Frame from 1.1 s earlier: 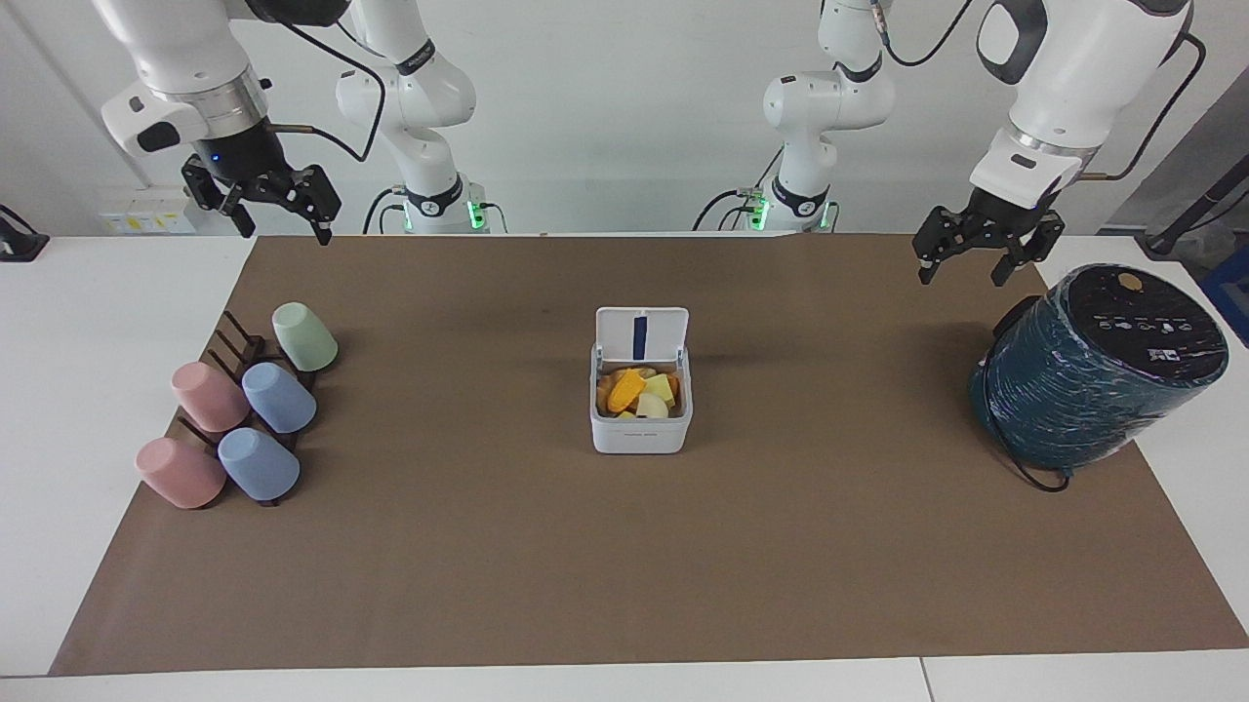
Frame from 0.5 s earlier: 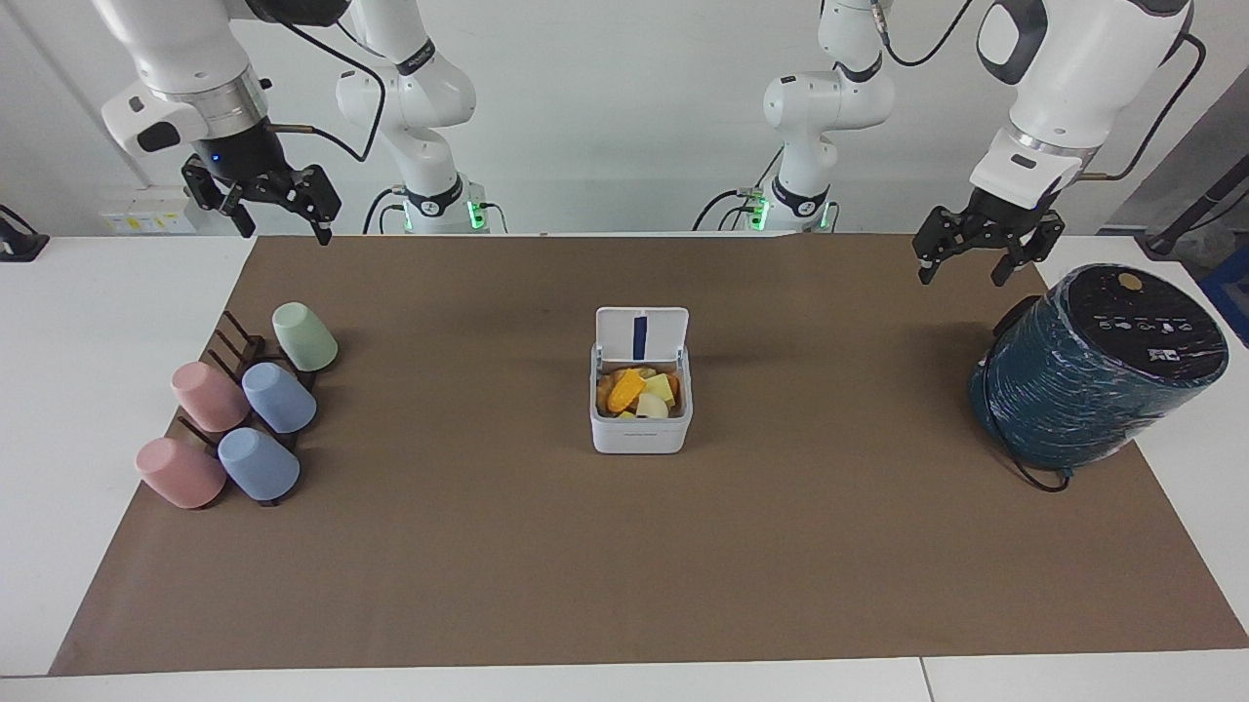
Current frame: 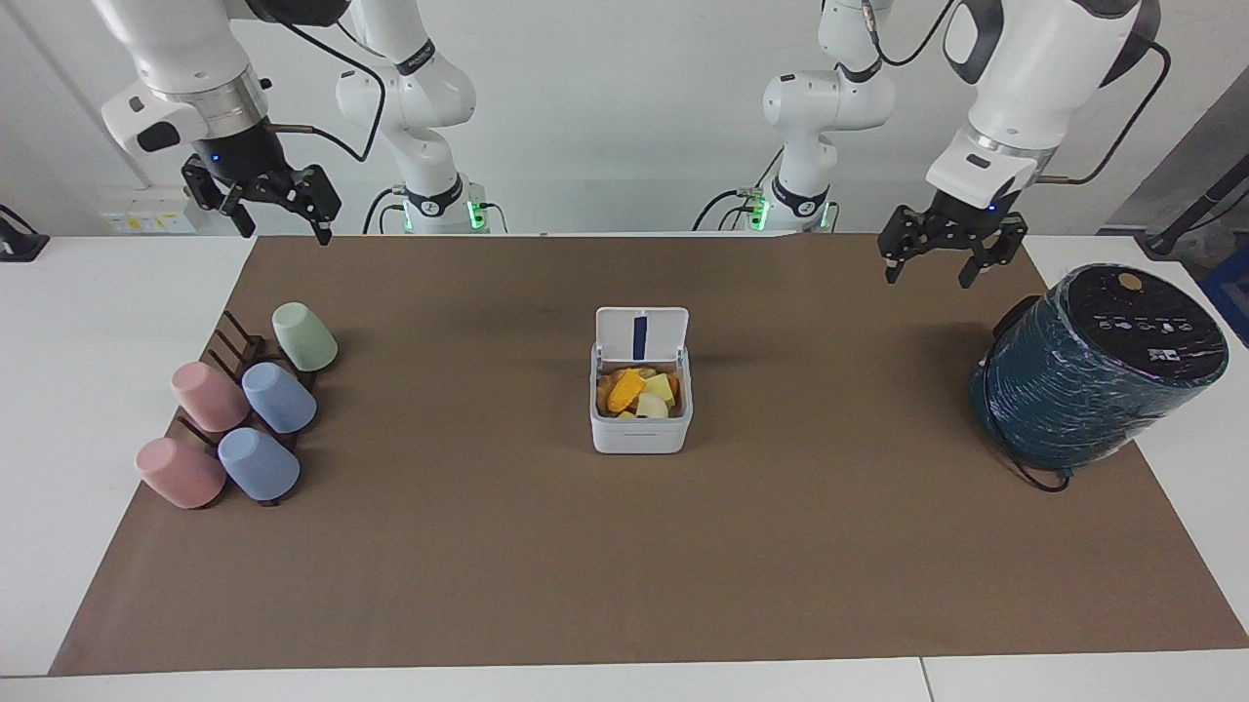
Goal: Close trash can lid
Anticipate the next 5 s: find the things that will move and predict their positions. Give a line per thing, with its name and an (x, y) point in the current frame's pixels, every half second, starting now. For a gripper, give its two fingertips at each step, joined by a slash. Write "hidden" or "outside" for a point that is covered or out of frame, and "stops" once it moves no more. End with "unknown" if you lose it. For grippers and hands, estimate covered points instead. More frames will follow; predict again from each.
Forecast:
white trash can lid: (640, 333) (640, 333) (640, 333) (640, 333) (640, 333) (640, 333) (640, 334) (640, 342) (640, 353) (640, 370) (640, 377)
robot's left gripper: (813, 273)/(878, 274) (713, 269)/(771, 263) (649, 264)/(697, 256) (650, 260)/(654, 259) (635, 270)/(636, 270) (628, 294)/(628, 294) (639, 322)/(640, 322) (647, 349)/(647, 349) (648, 363)/(648, 363) (643, 385)/(643, 385) (643, 388)/(643, 388)

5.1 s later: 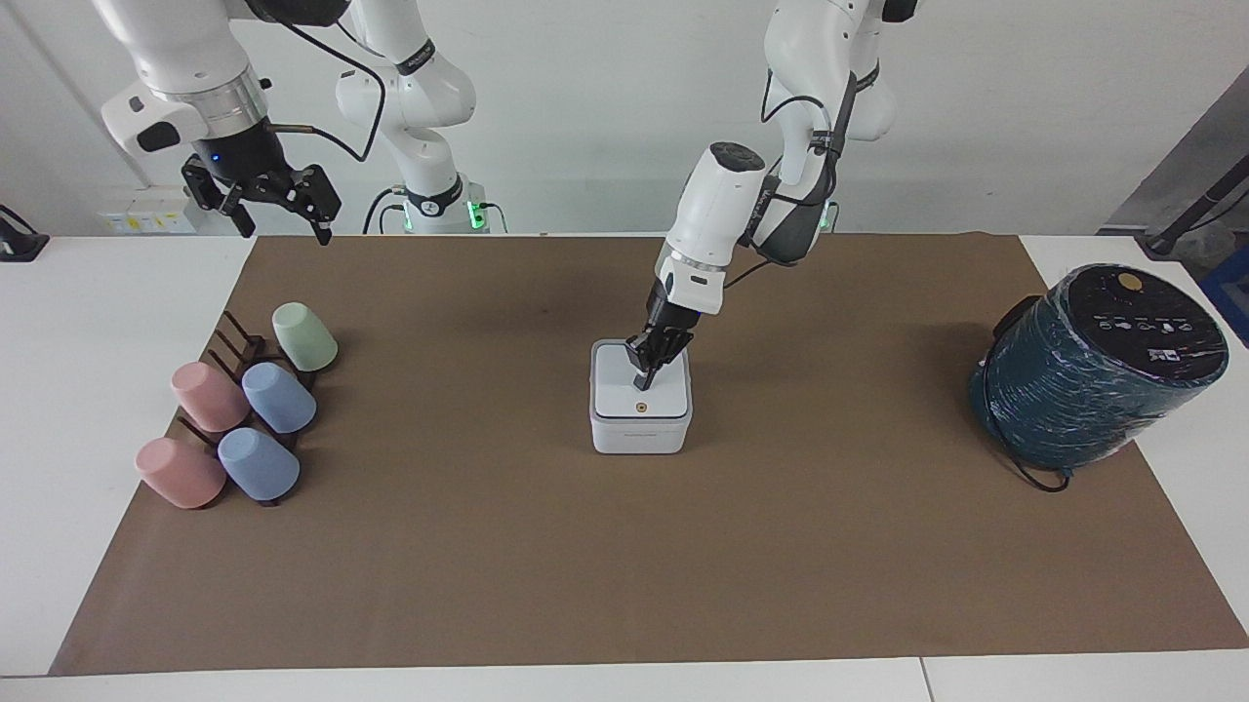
robot's left gripper: (642, 389)/(643, 389) (642, 390)/(642, 390) (642, 391)/(642, 391) (644, 398)/(645, 397) (700, 382)/(700, 382) (832, 333)/(832, 333) (916, 287)/(917, 287) (920, 257)/(942, 255) (912, 239)/(980, 235) (915, 247)/(985, 245) (915, 249)/(985, 249)

